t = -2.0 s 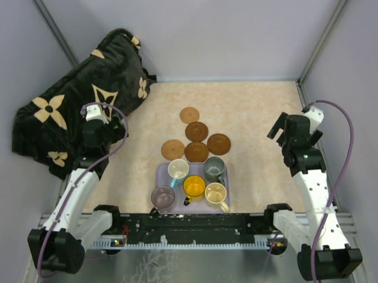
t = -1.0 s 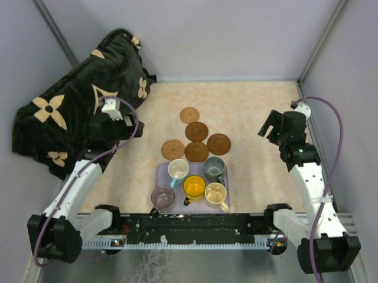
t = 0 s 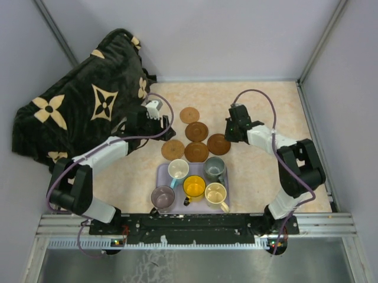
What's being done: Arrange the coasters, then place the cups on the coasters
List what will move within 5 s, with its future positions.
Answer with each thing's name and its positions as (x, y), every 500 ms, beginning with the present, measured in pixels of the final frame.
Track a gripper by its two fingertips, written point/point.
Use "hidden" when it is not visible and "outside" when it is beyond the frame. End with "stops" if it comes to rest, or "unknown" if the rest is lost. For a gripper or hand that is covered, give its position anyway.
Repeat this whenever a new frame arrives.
woven tan coaster: (173, 150) (173, 150) (173, 150) (173, 149) (167, 139) (160, 127) (156, 125) stops
small light cork coaster: (190, 115) (190, 115) (190, 115) (190, 115) (190, 115) (190, 115) (190, 115) (190, 115) (188, 116) (184, 119) (181, 121)
dark brown wooden coaster: (197, 152) (197, 152) (197, 152) (197, 152) (197, 152) (197, 152) (197, 152) (197, 152) (200, 150) (209, 146) (218, 141)
dark brown wooden coaster: (219, 144) (222, 141) (227, 138) (243, 132) stops
robot's left gripper: (164, 130)/(175, 132) (169, 137)/(170, 137) (174, 145)/(174, 145) (174, 151)/(174, 151) (166, 139)/(166, 139) (158, 127)/(159, 127) (156, 121)/(161, 121) (181, 108)/(185, 109) (187, 112)/(191, 113) (188, 117)/(192, 118) (180, 121)/(186, 122)
robot's right gripper: (225, 139)/(226, 139) (216, 142)/(217, 142) (229, 136)/(229, 136) (246, 131)/(246, 131) (240, 123)/(240, 123) (206, 130)/(206, 130) (194, 147)/(194, 147) (198, 155)/(199, 155) (210, 149)/(211, 149) (217, 143)/(217, 143) (227, 126)/(227, 126)

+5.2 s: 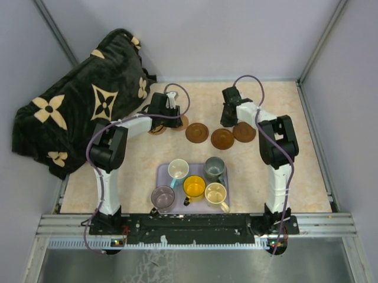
small light cork coaster: (179, 123) (178, 127) (179, 131) (179, 130) (180, 128) (179, 128) (172, 124) (172, 121) stops
dark brown wooden coaster: (197, 133) (198, 133) (199, 133) (200, 132) (199, 125) (198, 119) stops
dark brown wooden coaster: (222, 139) (222, 139) (222, 139) (223, 139) (220, 134) (217, 128) (217, 127) (223, 123) (225, 121) stops
robot's left gripper: (175, 124)/(181, 125) (174, 130)/(179, 130) (177, 134)/(182, 135) (178, 134)/(183, 134) (178, 131)/(184, 131) (176, 131)/(182, 130) (168, 126)/(174, 125) (170, 122)/(176, 121) (171, 122)/(177, 121) (171, 122)/(179, 121) (168, 122)/(177, 122)
robot's right gripper: (224, 126)/(224, 126) (227, 127)/(227, 127) (224, 145)/(225, 145) (220, 137)/(220, 137) (220, 133)/(220, 133) (217, 125)/(217, 125) (219, 125)/(219, 125) (224, 123)/(224, 123) (229, 119)/(229, 119) (229, 118)/(230, 119) (237, 106)/(239, 106)

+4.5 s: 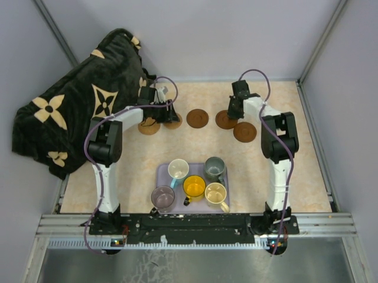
dark brown wooden coaster: (245, 132) (245, 132) (245, 132) (245, 132) (246, 131) (251, 124) (255, 121) stops
robot's left gripper: (171, 122)/(179, 121) (167, 122)/(177, 122) (152, 133)/(161, 131) (148, 132)/(157, 130) (145, 130)/(153, 127) (144, 129)/(152, 127) (144, 129)/(153, 127) (144, 129)/(153, 127) (146, 124)/(155, 122) (157, 132)/(166, 131) (162, 132)/(171, 131)
robot's right gripper: (230, 118)/(230, 118) (238, 107)/(240, 107) (247, 130)/(248, 130) (245, 132)/(246, 132) (247, 130)/(248, 130) (253, 123)/(254, 123) (258, 120)/(259, 120) (256, 119)/(257, 120) (259, 106)/(261, 106) (266, 117)/(268, 118) (268, 122)/(270, 122)

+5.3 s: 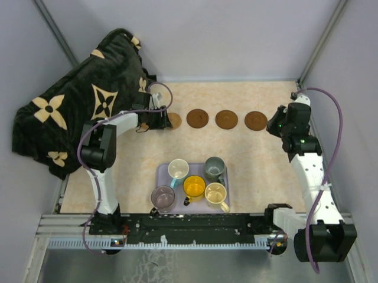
robot's left gripper: (164, 128)/(172, 127) (166, 126)/(174, 125) (159, 122)/(169, 121) (146, 120)/(158, 120) (131, 137)/(149, 138) (119, 146)/(138, 144) (104, 144)/(125, 138) (103, 145)/(123, 139) (114, 150)/(133, 145) (119, 150)/(138, 144) (120, 150)/(138, 144)
robot's right gripper: (268, 123)/(271, 123) (269, 124)/(271, 125) (264, 122)/(274, 127) (255, 126)/(272, 134) (264, 135)/(283, 144) (268, 148)/(289, 159) (278, 149)/(300, 162) (275, 150)/(297, 162) (262, 158)/(282, 167) (255, 159)/(274, 167) (229, 156)/(249, 159)

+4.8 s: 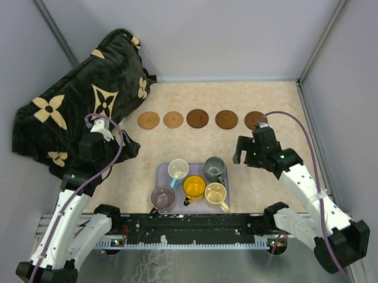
grey-green mug: (215, 170) (215, 170) (215, 170) (215, 170) (215, 170) (215, 170) (216, 169) (218, 166) (220, 151) (247, 116) (255, 113)
robot's right gripper: (235, 158)/(255, 161) (217, 165)/(237, 164) (220, 172)/(225, 172) (221, 178)/(228, 178) (218, 181)/(225, 180) (217, 180)/(223, 180) (218, 180)/(220, 180) (220, 180)/(223, 179) (222, 162)/(225, 162) (247, 127)/(250, 127) (254, 122)/(256, 122)

